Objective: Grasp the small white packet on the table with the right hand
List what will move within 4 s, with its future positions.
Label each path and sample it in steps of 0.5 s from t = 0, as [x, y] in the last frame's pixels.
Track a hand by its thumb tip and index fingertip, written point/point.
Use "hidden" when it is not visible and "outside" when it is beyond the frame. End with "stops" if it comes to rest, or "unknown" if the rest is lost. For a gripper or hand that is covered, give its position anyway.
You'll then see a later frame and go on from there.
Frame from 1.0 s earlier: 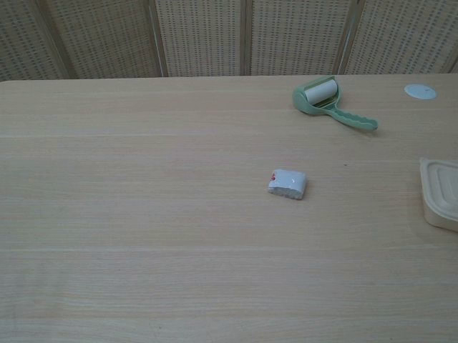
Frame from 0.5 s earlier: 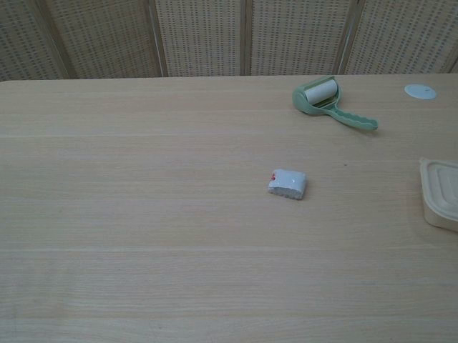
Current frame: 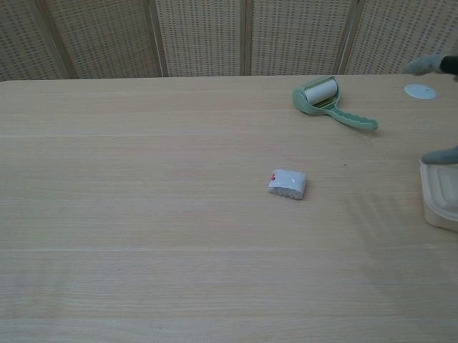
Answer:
small white packet: [288, 184] [288, 184] [288, 184] [288, 184] [288, 184] [288, 184] [289, 181] [286, 152] [280, 117]
right robot hand: [423, 159]/[405, 69] [323, 185]/[309, 108] [294, 190]/[289, 126] [301, 199]/[296, 146] [301, 204]/[294, 163] [292, 204]/[288, 167] [291, 196]/[292, 167] [288, 167]/[292, 139] [281, 135]/[287, 104]

